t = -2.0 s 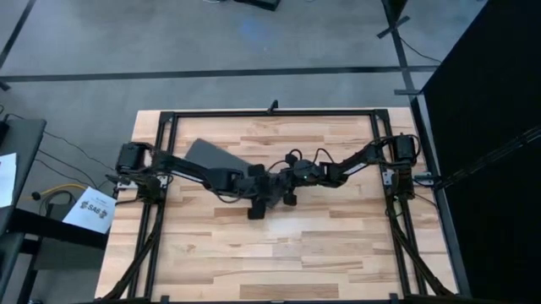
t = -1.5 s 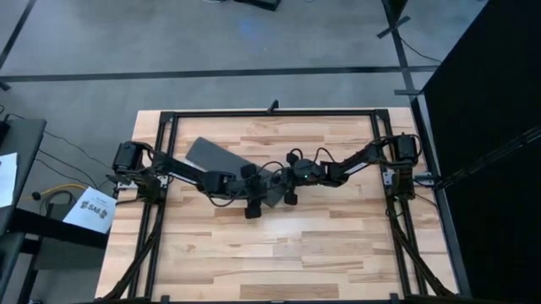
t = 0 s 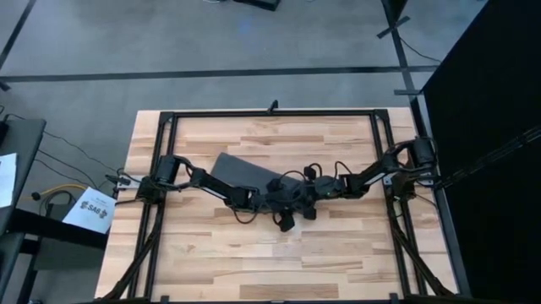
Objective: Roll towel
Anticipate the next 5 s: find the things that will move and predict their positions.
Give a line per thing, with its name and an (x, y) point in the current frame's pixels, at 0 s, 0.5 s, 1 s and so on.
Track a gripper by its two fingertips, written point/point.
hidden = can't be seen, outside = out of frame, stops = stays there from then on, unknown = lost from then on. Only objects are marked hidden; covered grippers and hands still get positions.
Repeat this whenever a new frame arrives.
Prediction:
dark grey towel: (260, 184) (260, 184) (265, 185) (268, 186) (270, 187) (271, 188) (270, 189) (265, 191) (261, 193) (257, 194) (254, 195)
left gripper: (297, 201)/(296, 198) (292, 197)/(290, 190) (293, 200)/(291, 194) (294, 202)/(292, 197) (303, 201)/(303, 193) (300, 203)/(303, 194) (297, 204)/(300, 196) (292, 204)/(295, 197) (287, 204)/(289, 197) (283, 204)/(285, 198) (280, 204)/(282, 198)
right gripper: (296, 200)/(295, 197) (296, 200)/(295, 197) (303, 198)/(302, 193) (317, 202)/(314, 194) (328, 209)/(328, 202) (329, 215)/(330, 207) (322, 216)/(324, 208) (316, 214)/(318, 203) (309, 211)/(313, 198) (304, 209)/(307, 195) (300, 208)/(302, 195)

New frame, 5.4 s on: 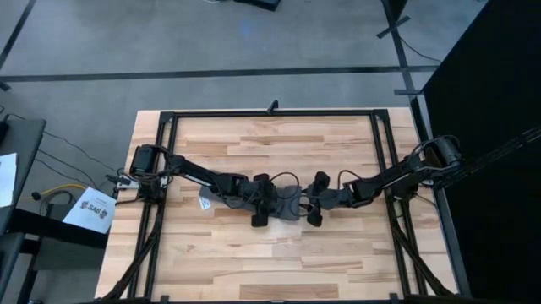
right gripper: (297, 207)/(298, 194) (299, 209)/(300, 197) (300, 212)/(300, 200) (297, 212)/(297, 199) (293, 212)/(293, 197) (292, 210)/(292, 194) (292, 209)/(292, 192) (291, 209)/(291, 192) (290, 208)/(290, 191) (289, 205)/(289, 188) (287, 201)/(288, 185)

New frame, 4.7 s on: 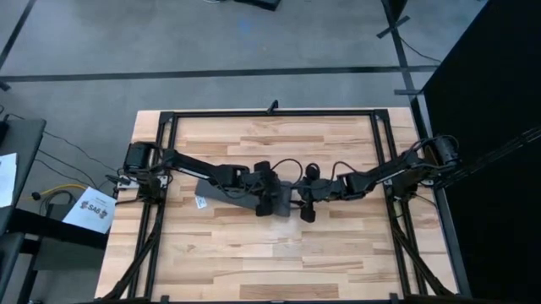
dark grey towel: (244, 192) (244, 191) (247, 190) (249, 190) (251, 191) (254, 191) (255, 191) (255, 191) (253, 194) stops
left gripper: (278, 198)/(278, 191) (276, 197)/(276, 191) (282, 198)/(282, 193) (283, 198)/(283, 192) (282, 198)/(282, 192) (276, 193)/(276, 187) (271, 194)/(270, 188) (270, 195)/(270, 189) stops
right gripper: (288, 203)/(289, 187) (288, 202)/(289, 185) (291, 203)/(291, 187) (298, 214)/(298, 193) (297, 214)/(296, 199) (305, 211)/(306, 194) (297, 202)/(295, 194) (296, 200)/(292, 196) stops

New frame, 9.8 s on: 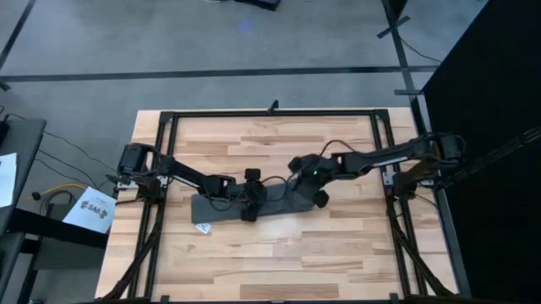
dark grey towel: (251, 202) (250, 202) (251, 202) (249, 201) (247, 199) (245, 199) (251, 201) (249, 202) (244, 202) (236, 205) (232, 208)
left gripper: (266, 201)/(267, 196) (272, 203)/(273, 197) (274, 206)/(274, 200) (277, 205)/(278, 199) (283, 202)/(284, 195) (283, 201)/(284, 195) (289, 201)/(290, 195) (285, 202)/(286, 196) (277, 203)/(279, 197) (269, 206)/(270, 200) (267, 208)/(267, 203)
right gripper: (297, 191)/(293, 186) (297, 186)/(292, 182) (292, 189)/(288, 185) (305, 193)/(302, 188) (315, 197)/(313, 192) (306, 198)/(304, 194) (305, 202)/(303, 193) (304, 202)/(302, 191) (298, 203)/(297, 190) (288, 203)/(286, 190) (281, 203)/(280, 190)

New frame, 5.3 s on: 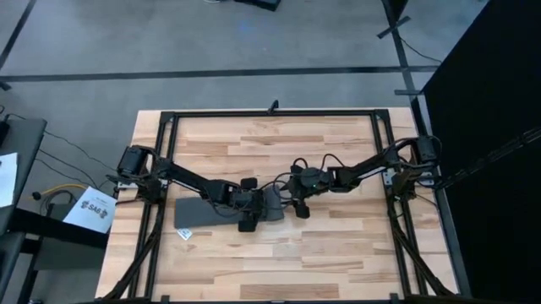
dark grey towel: (229, 209) (225, 209) (227, 209) (232, 209) (231, 209) (231, 209) (238, 208) (250, 206) (260, 204) stops
left gripper: (265, 209)/(265, 203) (261, 208)/(262, 203) (259, 209)/(260, 203) (265, 208)/(266, 201) (271, 206)/(271, 200) (273, 204)/(273, 199) (280, 202)/(279, 197) (291, 200)/(290, 195) (301, 198)/(299, 193) stops
right gripper: (280, 203)/(278, 189) (276, 204)/(274, 190) (276, 204)/(274, 190) (290, 203)/(287, 190) (294, 204)/(291, 192) (289, 206)/(287, 194) (294, 205)/(291, 194) (304, 204)/(301, 193) (312, 203)/(310, 192) stops

